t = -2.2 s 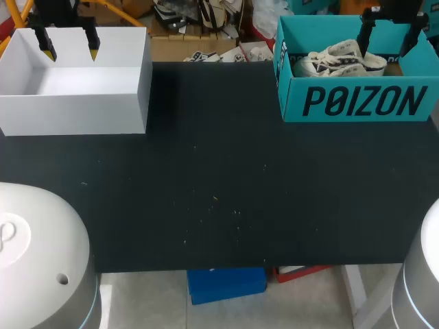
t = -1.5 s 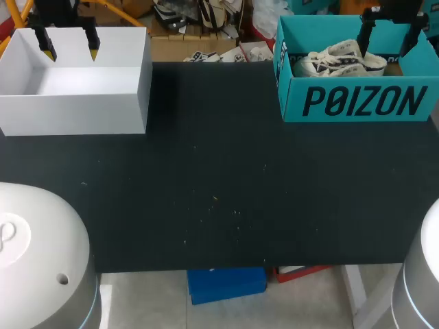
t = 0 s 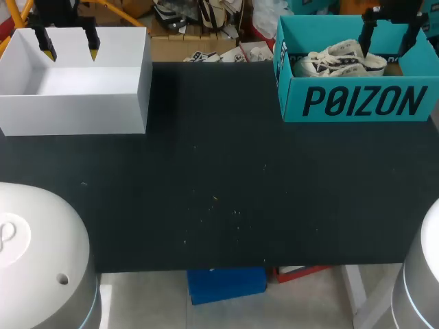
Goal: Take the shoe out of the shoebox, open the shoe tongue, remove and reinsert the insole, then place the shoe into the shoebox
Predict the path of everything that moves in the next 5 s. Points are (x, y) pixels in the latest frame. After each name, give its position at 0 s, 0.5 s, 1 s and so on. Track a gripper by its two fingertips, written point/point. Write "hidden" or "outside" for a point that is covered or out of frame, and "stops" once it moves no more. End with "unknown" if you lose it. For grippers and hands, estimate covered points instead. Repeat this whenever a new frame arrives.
robot's right gripper: (366, 56)/(397, 56) (368, 56)/(394, 56) (357, 54)/(388, 47) (363, 61)/(384, 42) (361, 57)/(367, 30) (357, 52)/(352, 33) (356, 62)/(353, 52) (356, 71)/(353, 60) (351, 77)/(348, 67) (346, 88)/(344, 80) (344, 88)/(343, 85)

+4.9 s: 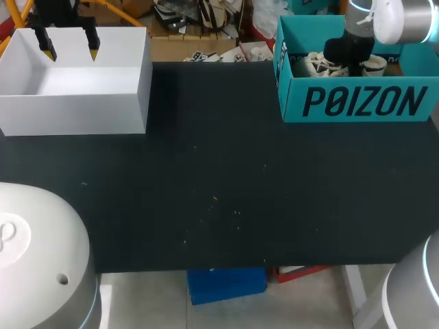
black and white canvas sneaker: (344, 84) (350, 79) (358, 63) (358, 43) (321, 50) (284, 65) (248, 105) (212, 145) (204, 160) (204, 165) (204, 166)
robot's right gripper: (345, 90)/(343, 85) (346, 78)/(346, 78) (355, 58)/(355, 58) (353, 34)/(353, 33) (327, 26)/(327, 26) (275, 56)/(275, 55) (232, 100)/(232, 100) (205, 135)/(205, 134) (203, 147)/(203, 146) (204, 154)/(204, 150) (202, 149)/(201, 125)

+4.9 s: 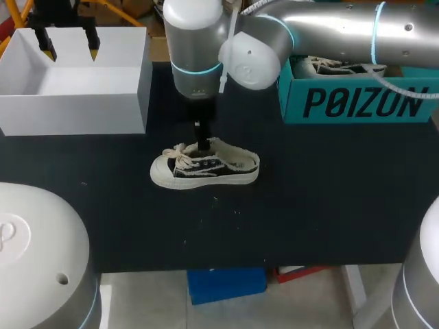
robot's right gripper: (203, 151)/(203, 130) (198, 138)/(196, 111) (208, 140)/(206, 111) (207, 141)/(205, 112) (226, 148)/(224, 119) (234, 161)/(231, 132) (242, 168)/(240, 140) (248, 170)/(245, 142) stops

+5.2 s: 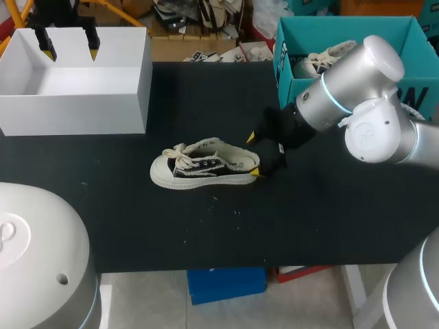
robot's left gripper: (56, 58)/(92, 58) (56, 58)/(92, 58) (56, 58)/(92, 58) (56, 58)/(92, 58) (56, 58)/(92, 58) (56, 58)/(92, 58) (56, 58)/(91, 58) (78, 55)/(116, 56) (83, 57)/(121, 59) (117, 76)/(155, 80) (147, 107)/(185, 112)
robot's right gripper: (251, 174)/(248, 147) (246, 179)/(244, 153) (240, 183)/(239, 156) (236, 185)/(236, 159) (237, 186)/(236, 161) (237, 184)/(236, 158) stops

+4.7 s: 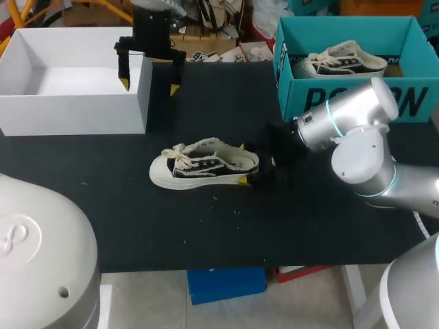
robot's left gripper: (131, 90)/(169, 95) (152, 112)/(190, 117) (153, 106)/(191, 109) (180, 133)/(216, 139) (190, 143)/(224, 151) (189, 148)/(221, 156) (188, 152)/(219, 161) (195, 156)/(208, 161) (203, 154)/(203, 154) (197, 147)/(198, 147) (187, 143)/(188, 143)

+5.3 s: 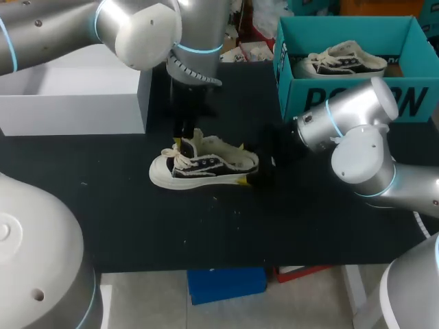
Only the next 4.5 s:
robot's left gripper: (179, 144)/(180, 144) (171, 150)/(172, 150) (167, 154)/(167, 154) (162, 144)/(183, 145) (189, 120)/(203, 127) (204, 123)/(204, 123) (207, 126)/(207, 126) (203, 128)/(203, 128) (207, 141)/(207, 141) (210, 147)/(210, 147)

